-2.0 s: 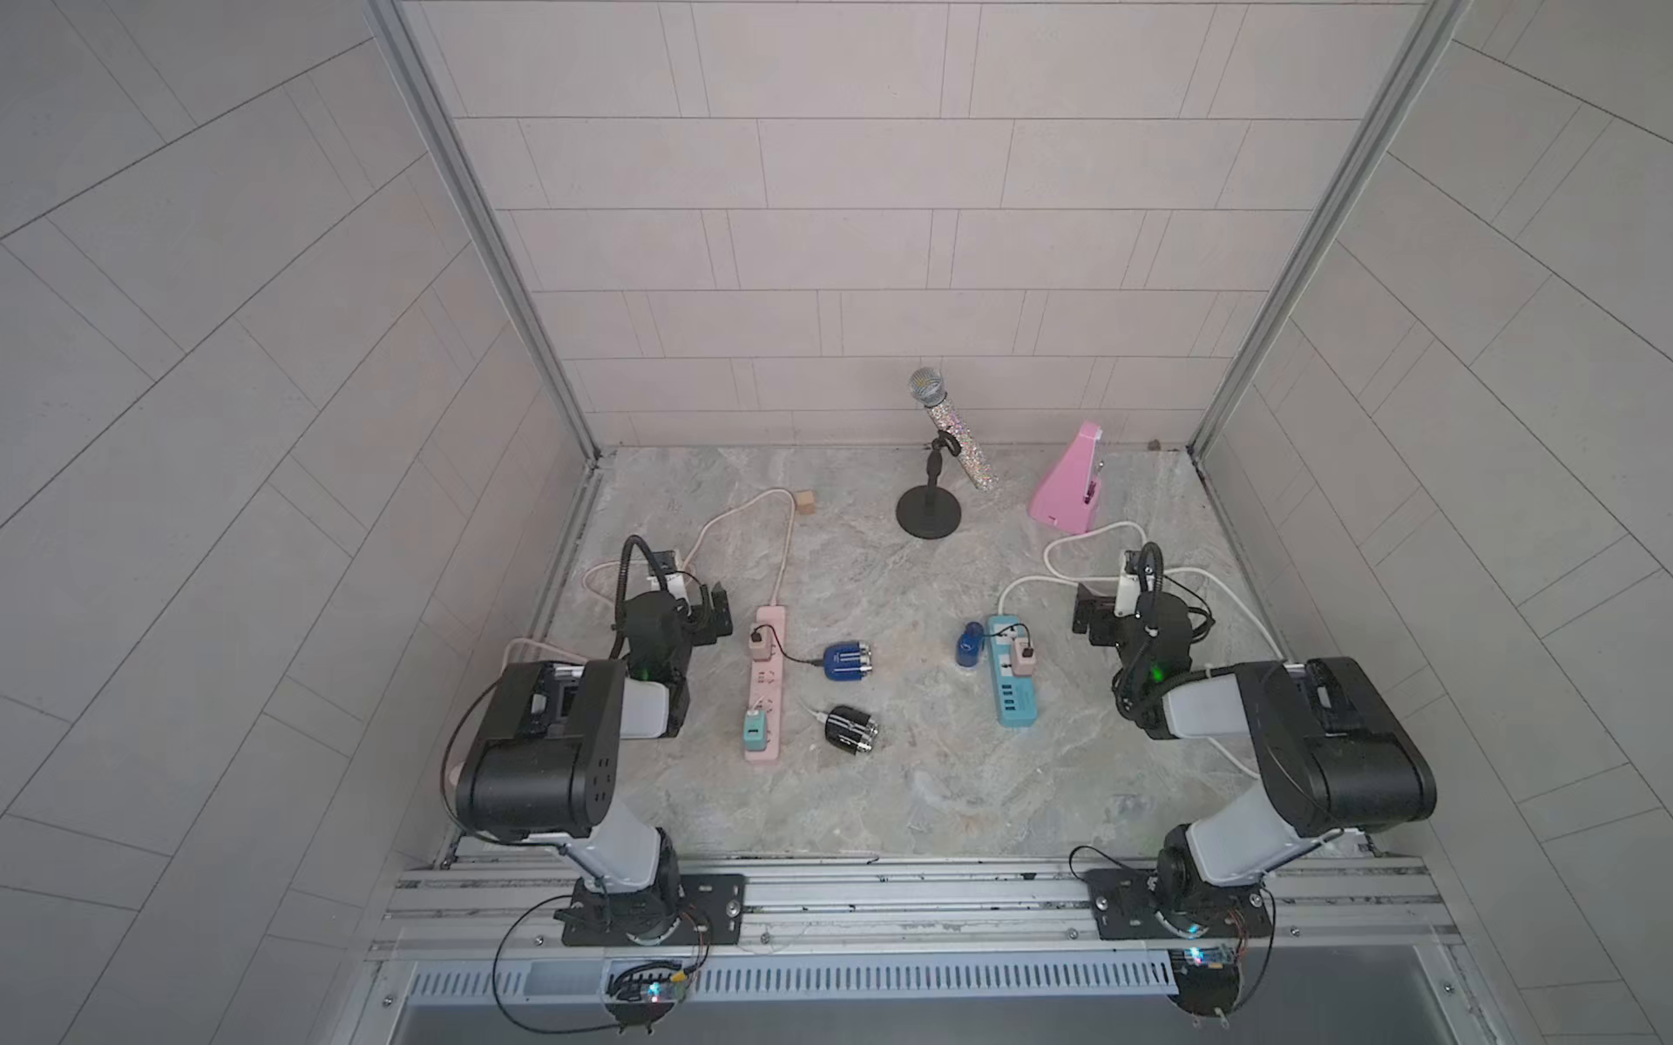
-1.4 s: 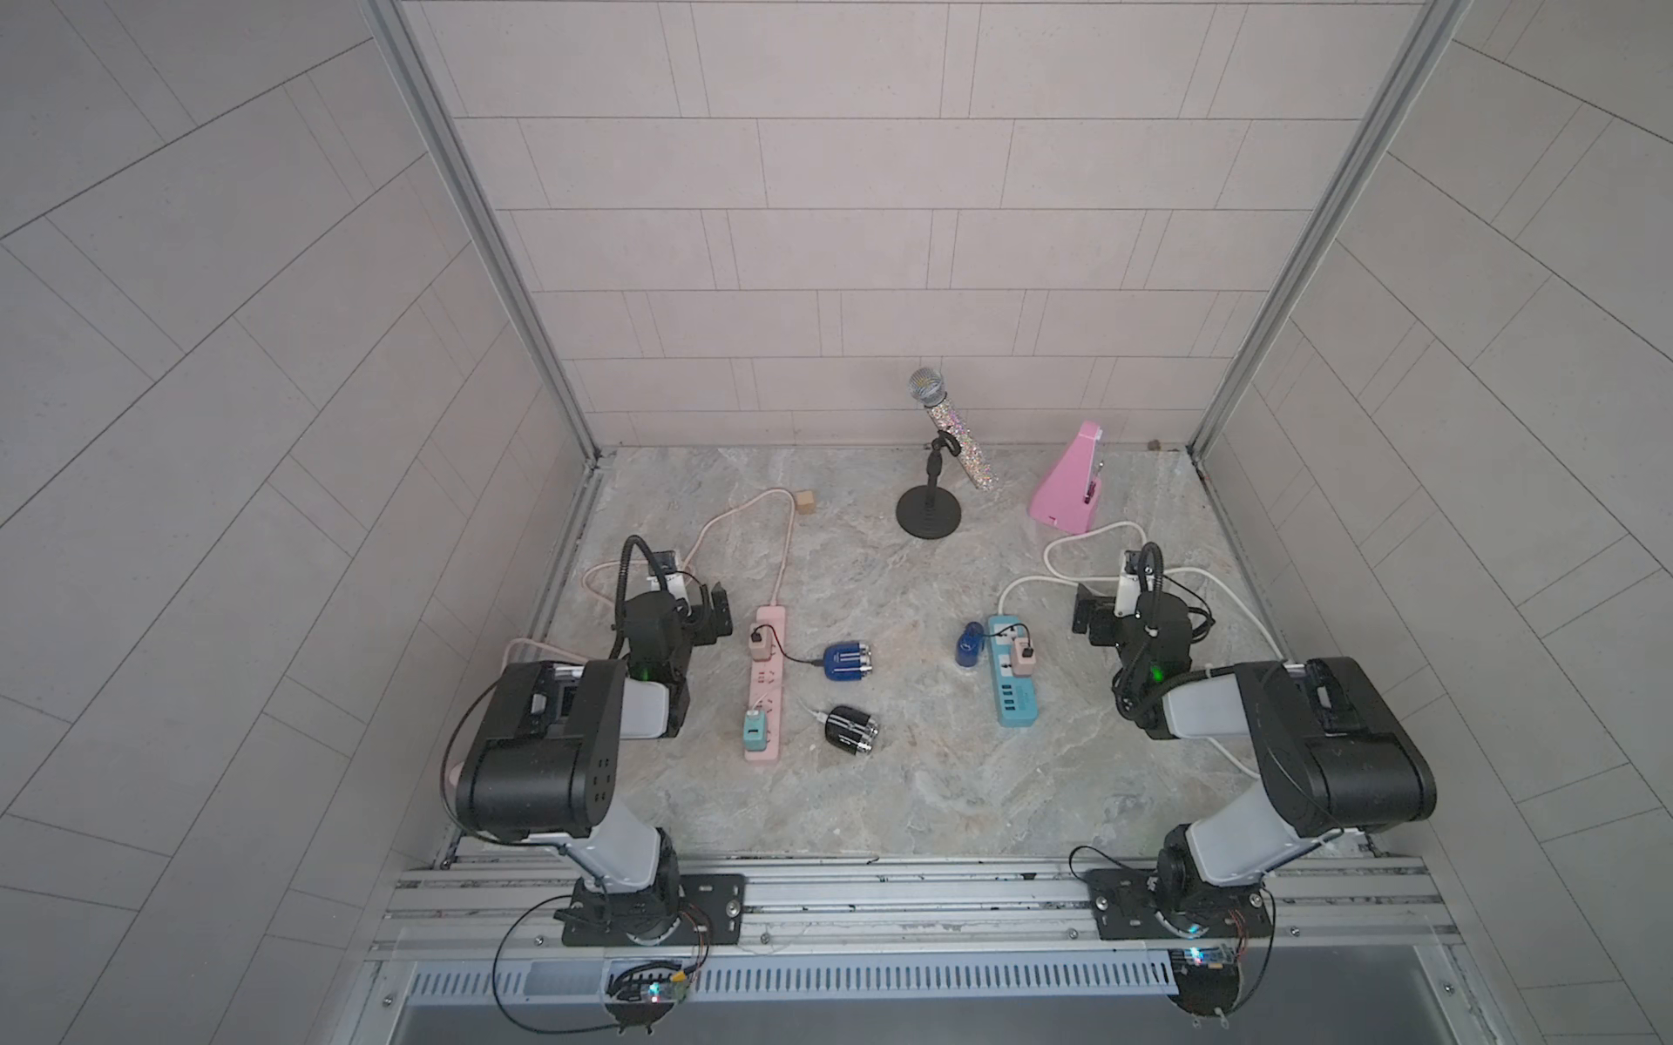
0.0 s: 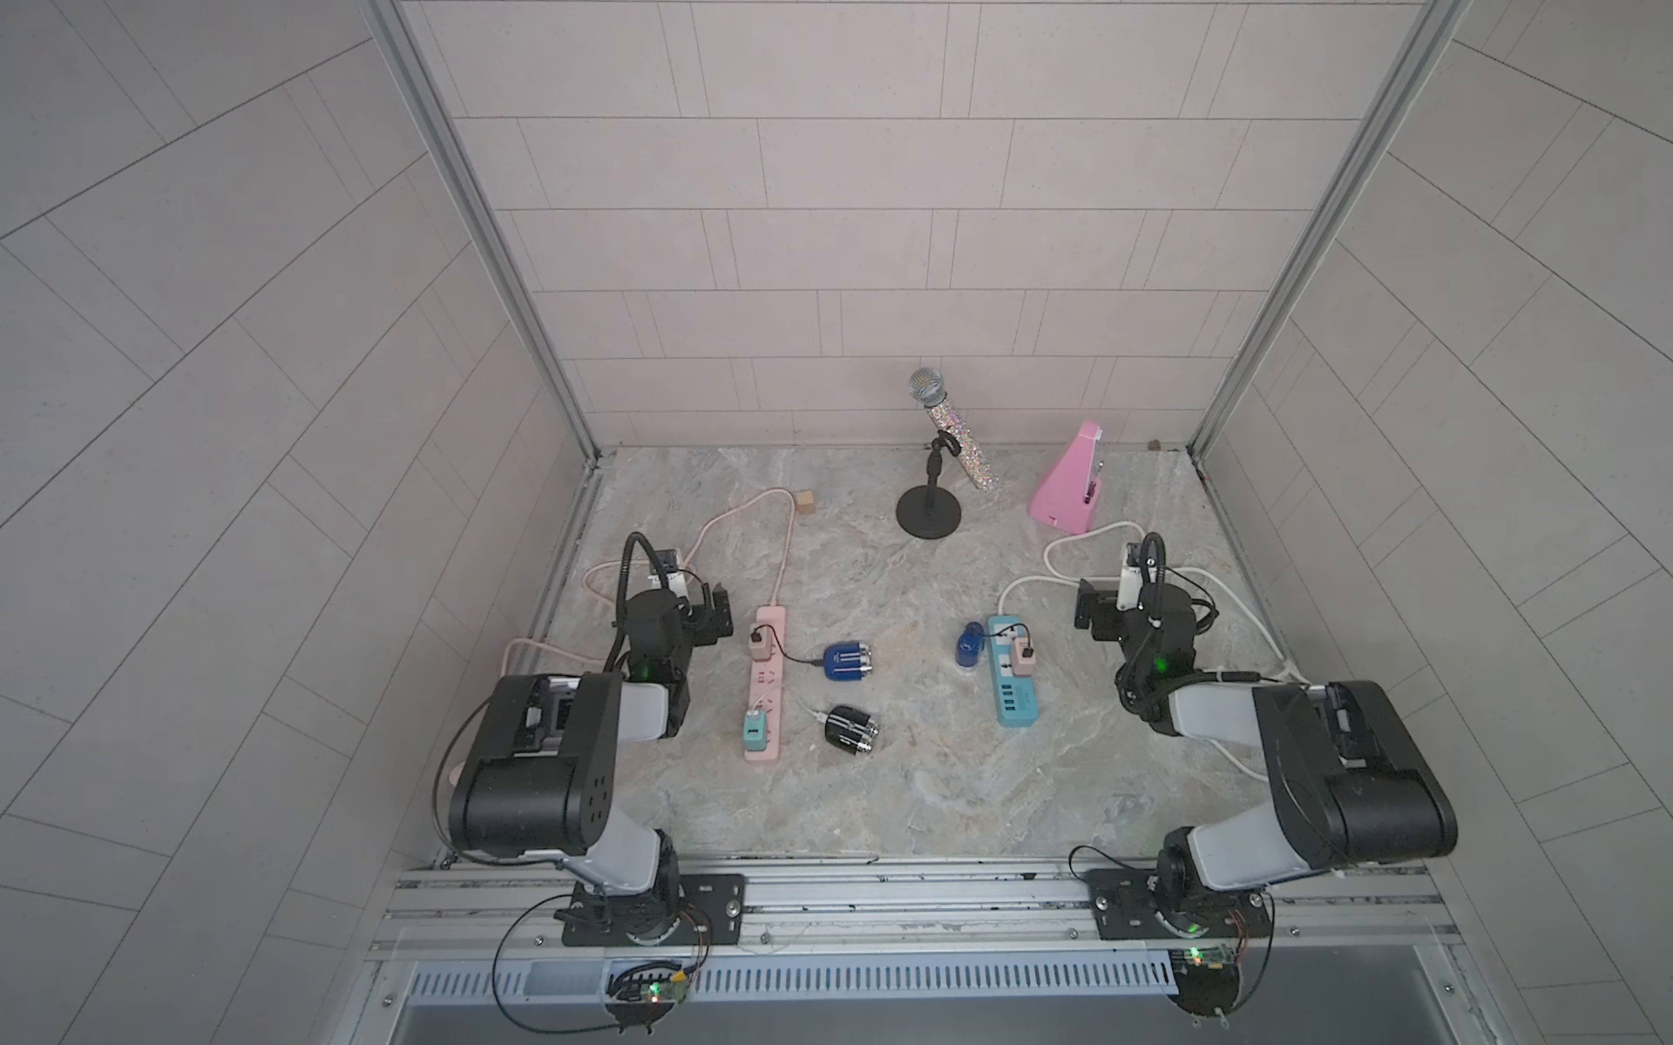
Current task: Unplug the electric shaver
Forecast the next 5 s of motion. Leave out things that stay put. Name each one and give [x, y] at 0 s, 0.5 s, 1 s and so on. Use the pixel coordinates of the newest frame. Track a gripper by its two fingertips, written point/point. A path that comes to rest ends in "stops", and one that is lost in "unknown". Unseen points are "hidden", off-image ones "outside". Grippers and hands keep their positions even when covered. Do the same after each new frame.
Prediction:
left gripper: [695, 585]/[719, 583] [724, 539]/[756, 543] [729, 575]/[760, 568] [726, 605]/[761, 600] [718, 623]/[754, 618] [716, 629]/[753, 624] [717, 632]/[754, 626] [722, 645]/[763, 640] [730, 667]/[777, 664] [774, 683]/[804, 690] [799, 680]/[820, 688]
right gripper: [1082, 580]/[1106, 585] [980, 519]/[1019, 522] [869, 638]/[914, 626] [844, 715]/[882, 700] [835, 737]/[864, 713] [834, 742]/[860, 716] [837, 740]/[861, 714] [839, 729]/[862, 703] stops

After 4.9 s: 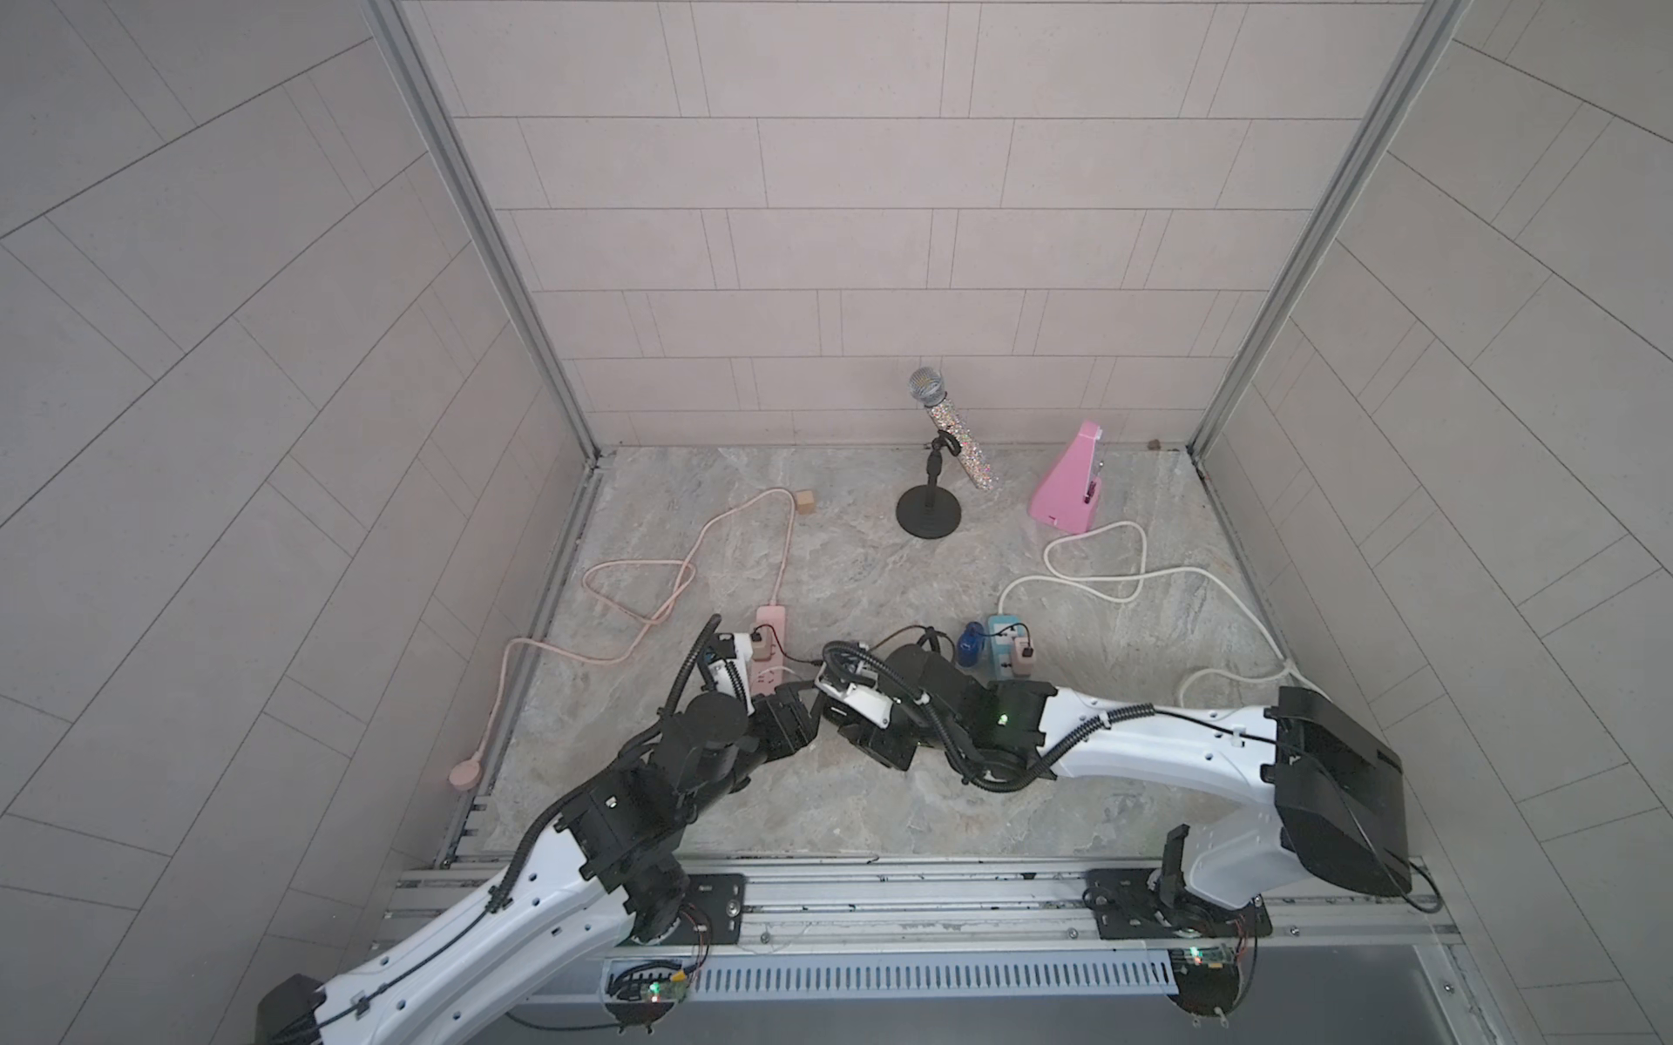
black electric shaver: [844, 703] [846, 701] [845, 700] [842, 700] [842, 700] [840, 701] [838, 702] [836, 703] [840, 711] [852, 718] [876, 723]
left gripper: [800, 682]/[821, 690] [798, 671]/[819, 681] [799, 669]/[816, 677] [806, 667]/[816, 675] [808, 666]/[816, 672] [807, 667]/[815, 672] [806, 668]/[814, 673] [805, 669]/[813, 674] [807, 674]/[815, 679] [801, 674]/[809, 679] [784, 667]/[792, 673]
right gripper: [834, 718]/[857, 692] [836, 716]/[860, 690] [834, 716]/[858, 690] [834, 716]/[857, 690] [834, 716]/[857, 690] [832, 717]/[856, 690] [830, 719]/[854, 691] [829, 721]/[852, 692] [832, 729]/[855, 700] [843, 735]/[867, 706] [867, 738]/[890, 709]

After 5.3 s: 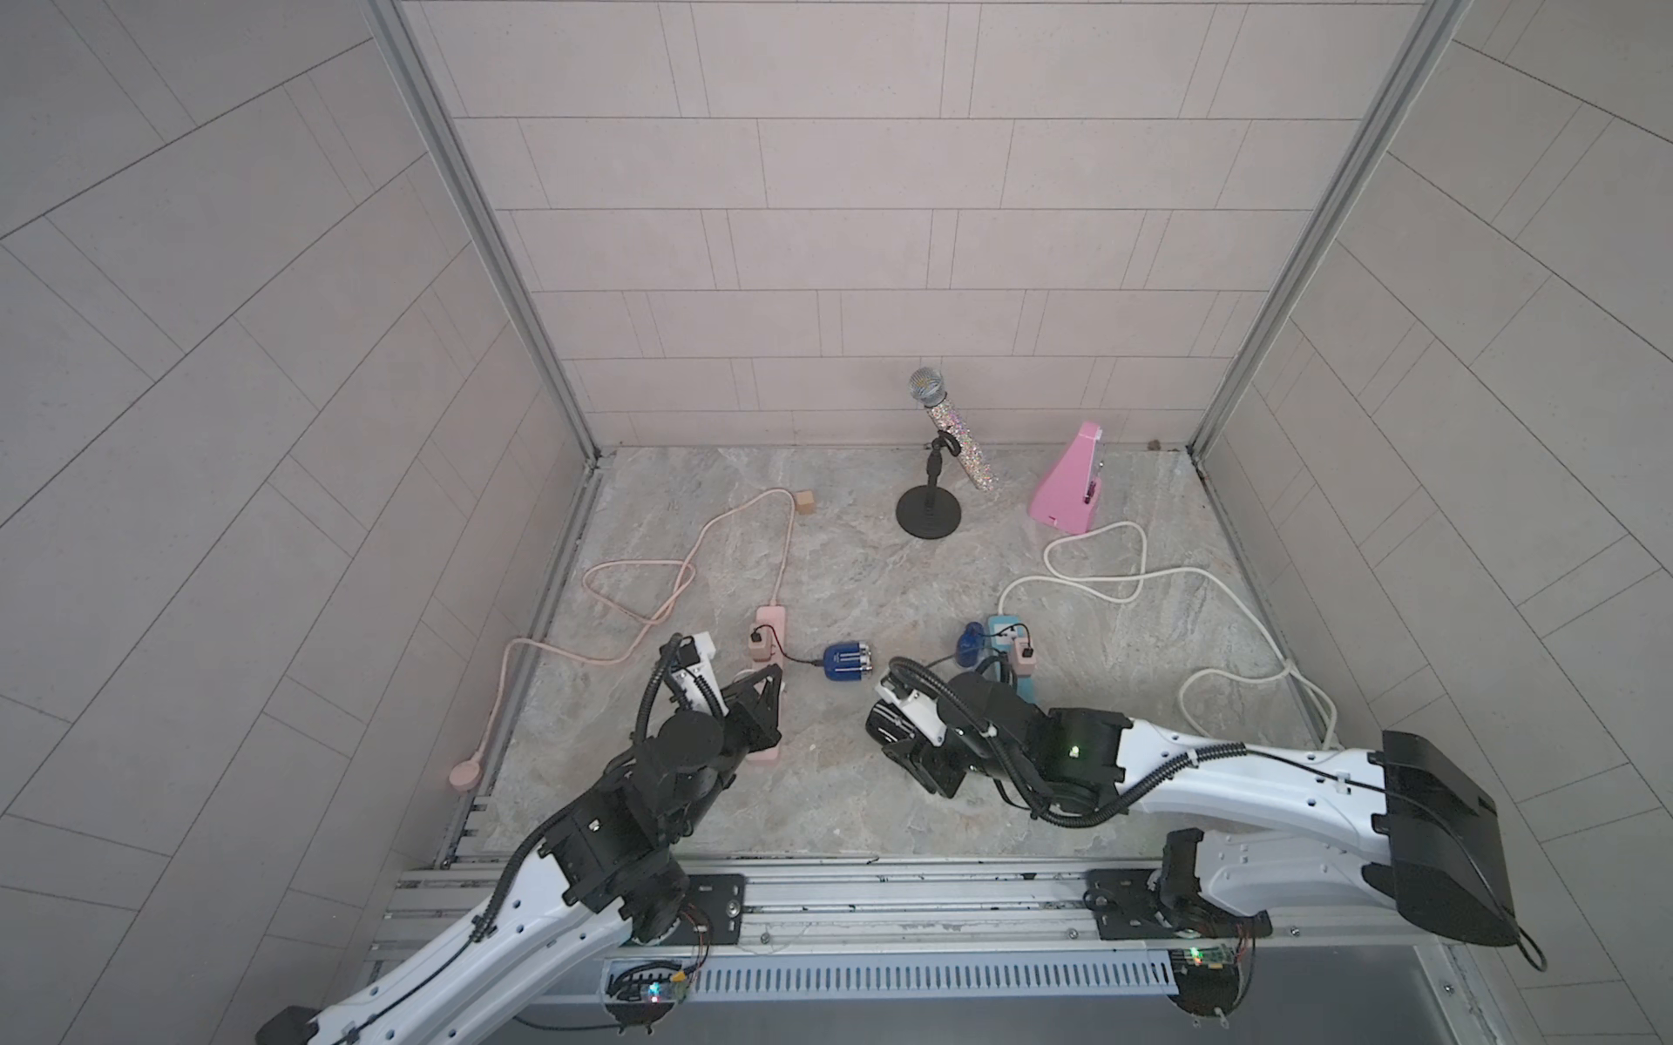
black electric shaver: [891, 726] hidden hidden hidden hidden hidden [891, 593] stops
left gripper: [774, 664]/[782, 669] [789, 674]/[797, 679] [792, 678]/[800, 683] [792, 680]/[800, 686] [792, 682]/[800, 687] [792, 682]/[800, 687] [797, 692]/[810, 698] [769, 688]/[783, 689] [740, 684]/[756, 680] [711, 679]/[729, 671] [701, 684]/[729, 682]
right gripper: [881, 739]/[904, 711] [868, 606]/[894, 583] [870, 603]/[898, 579] [873, 604]/[900, 582] [875, 602]/[903, 580] [873, 603]/[904, 580] [876, 604]/[910, 580] [832, 648]/[867, 626] [788, 692]/[824, 672] [745, 737]/[782, 718] [735, 739]/[774, 724]

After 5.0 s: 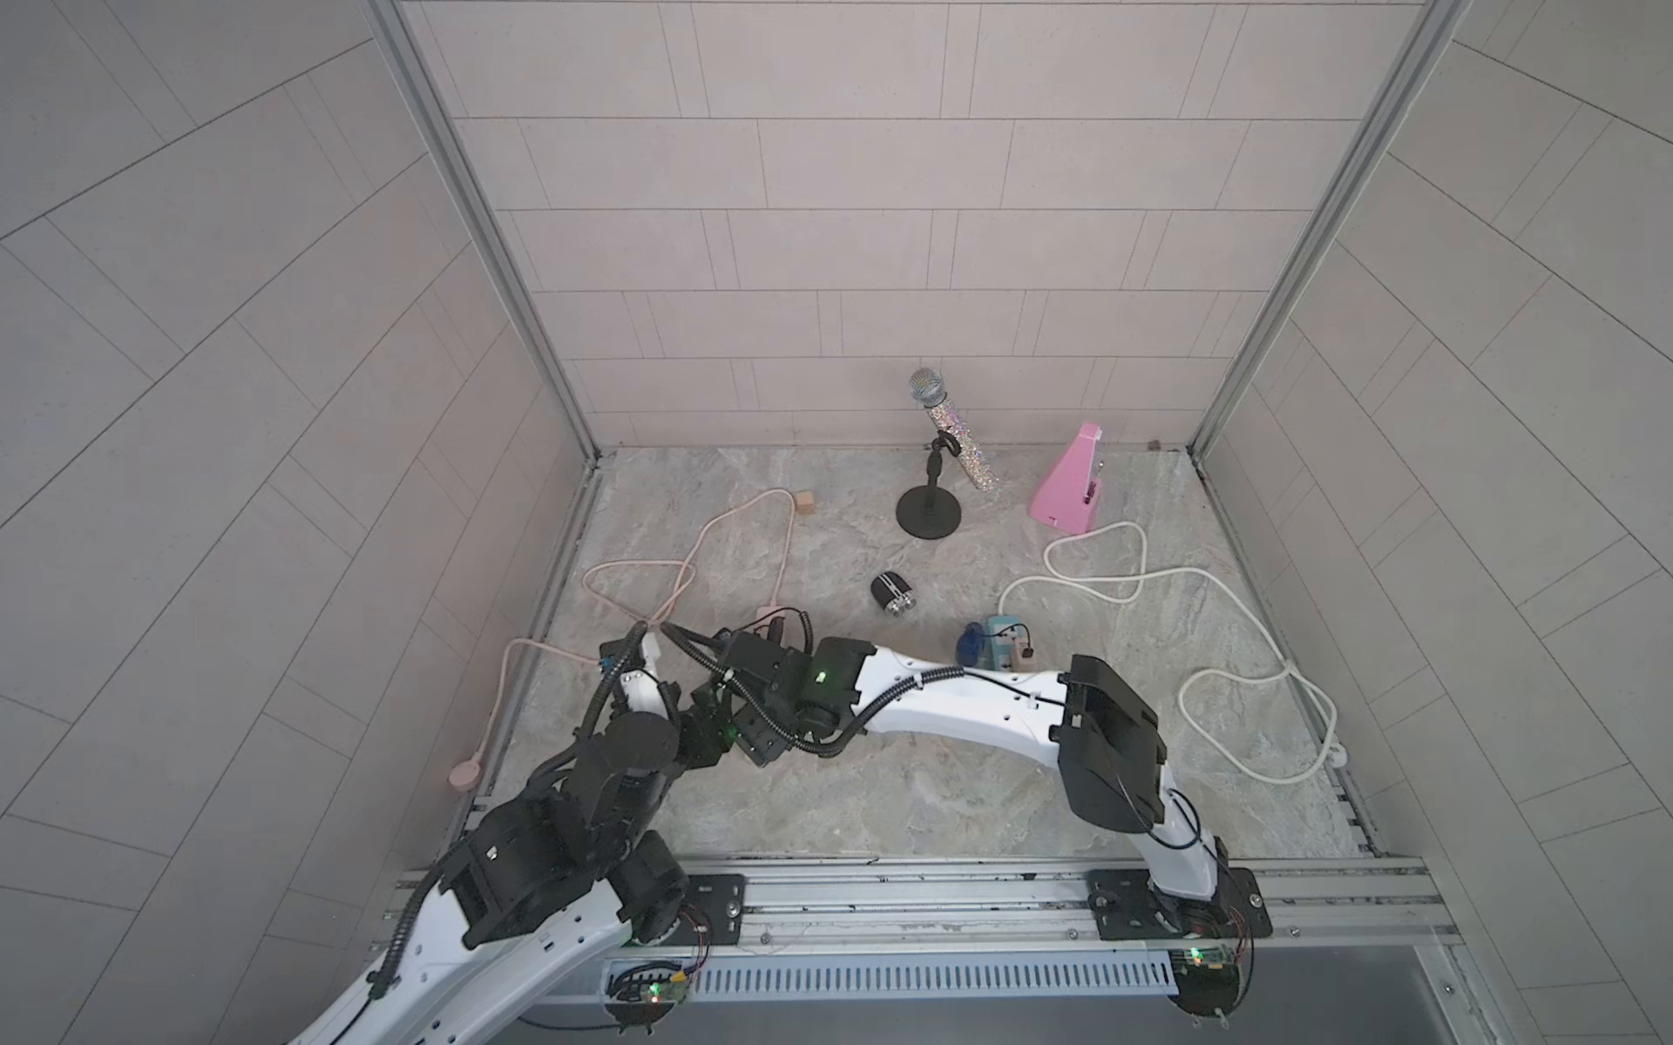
pink power strip: [766, 682] [766, 682] [766, 682] [768, 681] [780, 676] [799, 671] stops
left gripper: [701, 684]/[729, 682] [659, 692]/[714, 682] [616, 701]/[669, 682] [615, 703]/[667, 682] [621, 701]/[673, 681] [641, 694]/[693, 677] [658, 690]/[710, 674] [665, 691]/[718, 675] [669, 693]/[722, 678] [672, 696]/[727, 680] [687, 702]/[741, 685]
right gripper: [735, 739]/[774, 724] [732, 734]/[771, 721] [732, 734]/[771, 724] [738, 731]/[772, 723] [762, 728]/[795, 716] [803, 719]/[833, 705] [823, 714]/[852, 698] stops

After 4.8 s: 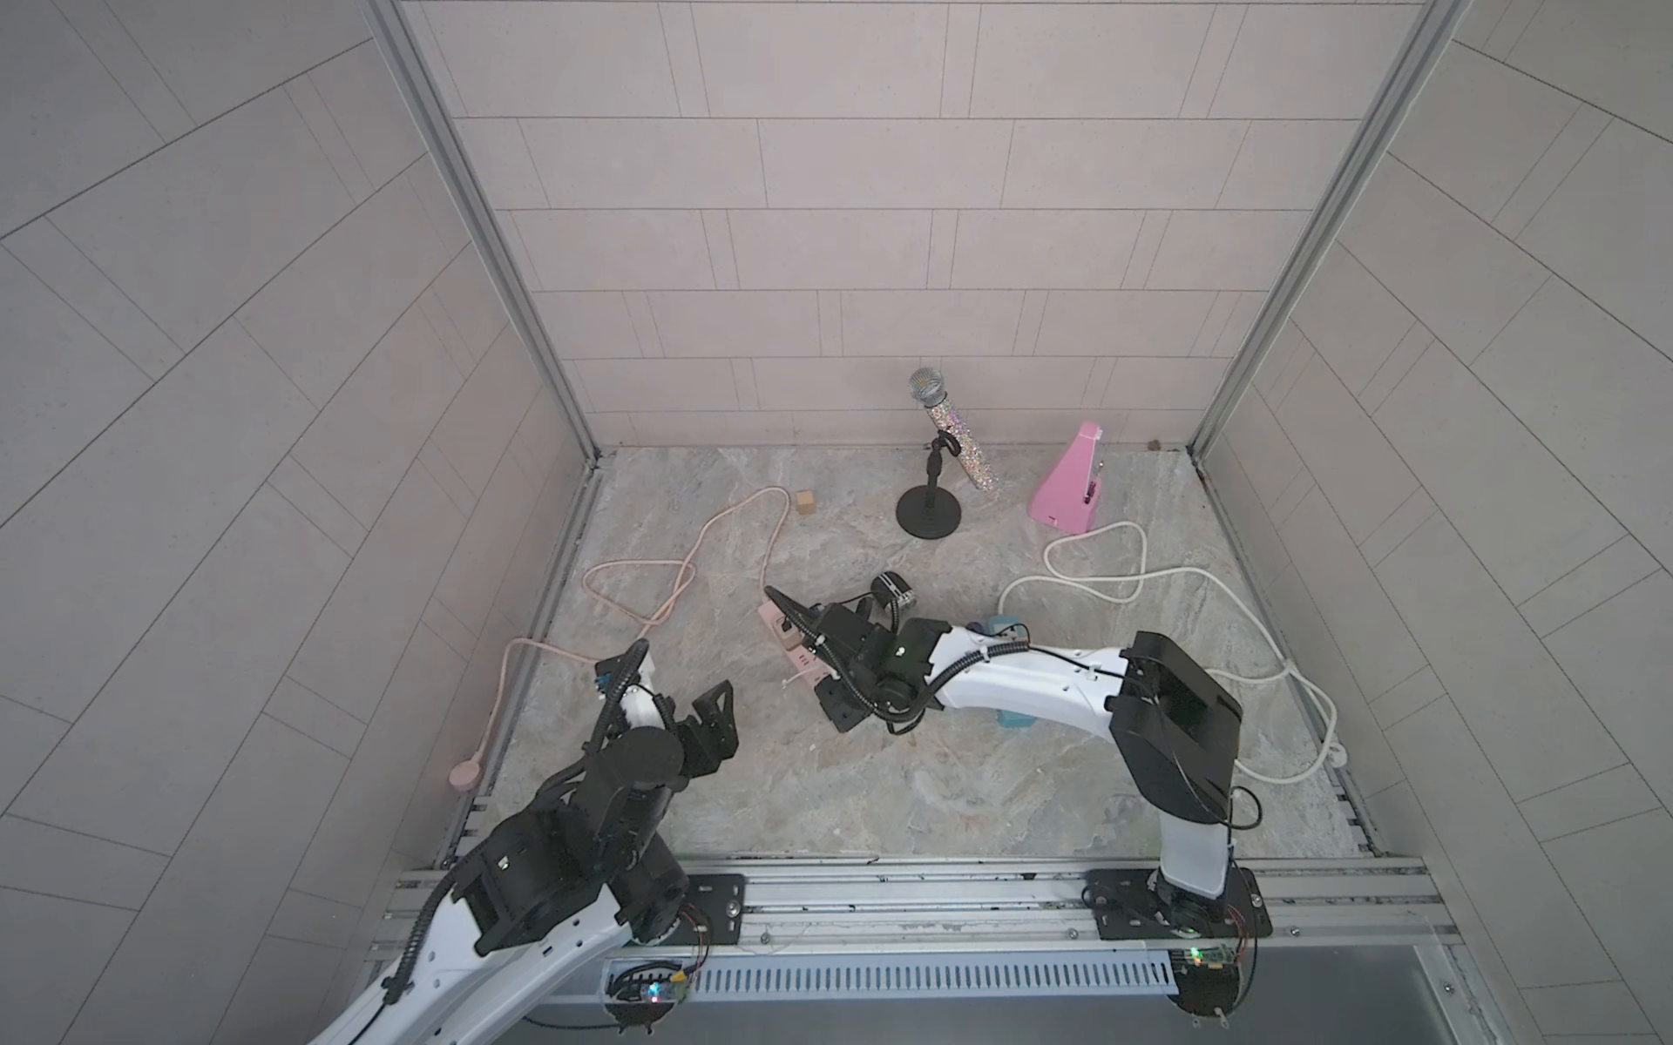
pink power strip: [808, 666] [810, 664] [797, 684] [788, 673] [779, 662] [770, 654] [765, 658] [759, 663] [758, 653] stops
pink charger with black cable: [787, 630] [789, 627] [779, 643] [776, 629] [773, 615] [770, 604] [766, 609] [762, 613] [767, 603] stops
left gripper: [674, 698]/[729, 682] [706, 708]/[758, 690] [722, 708]/[774, 690] [741, 702]/[784, 686] [761, 697]/[794, 682] [776, 692]/[802, 679] [776, 688]/[801, 678] [776, 685]/[800, 677] [772, 681]/[792, 674] stops

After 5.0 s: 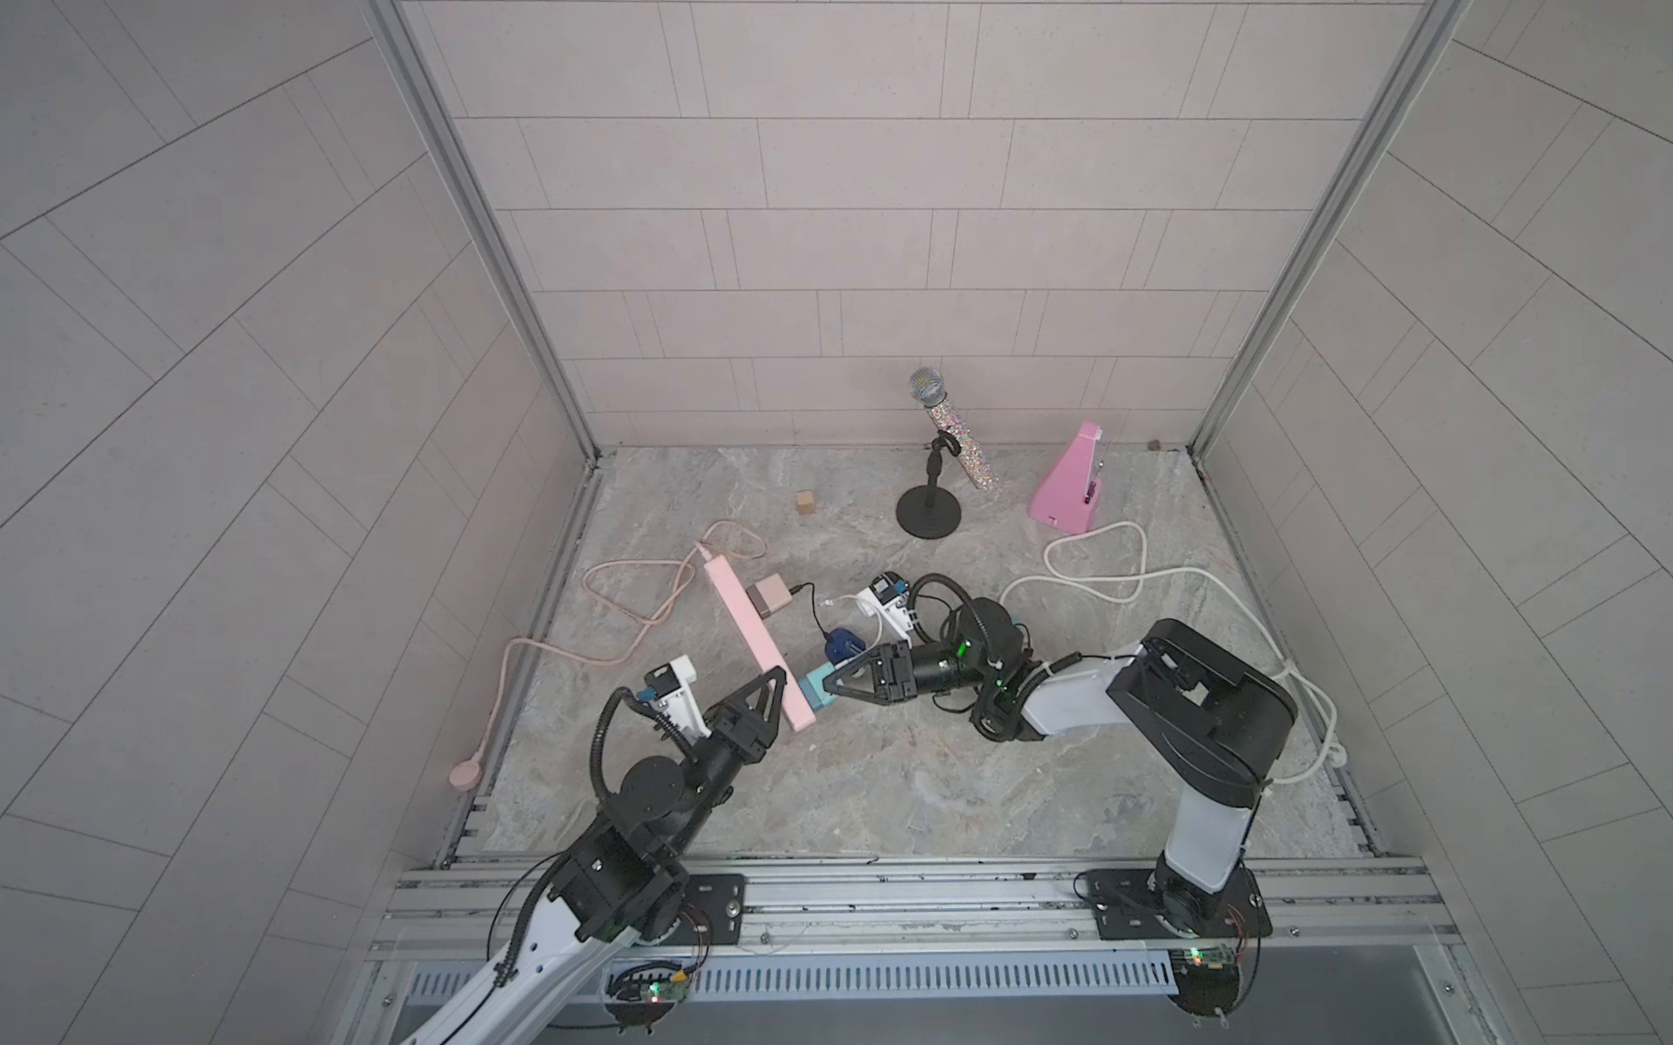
teal charger with white cable: [821, 684] [831, 679] [836, 674] [835, 670] [829, 672] [820, 678] [823, 679] [829, 653] [844, 590] [865, 553] [877, 545]
pink charger with black cable: [771, 593] [769, 593] [766, 596] [762, 590] [758, 590] [754, 592] [750, 596] [727, 598] [748, 603] stops
blue electric shaver: [847, 648] [831, 643] [810, 645] [816, 642] [811, 644] [800, 652] [800, 643] [769, 648] [787, 635] [787, 643] [805, 660]
right gripper: [826, 687]/[831, 674] [836, 682]/[842, 669] [842, 677]/[847, 664] [840, 673]/[845, 660] [835, 675]/[840, 662] [828, 681]/[833, 668] [829, 682]/[834, 669] [831, 651]/[836, 637] [852, 588]/[855, 575] [873, 551]/[877, 538] [880, 543]/[886, 530]

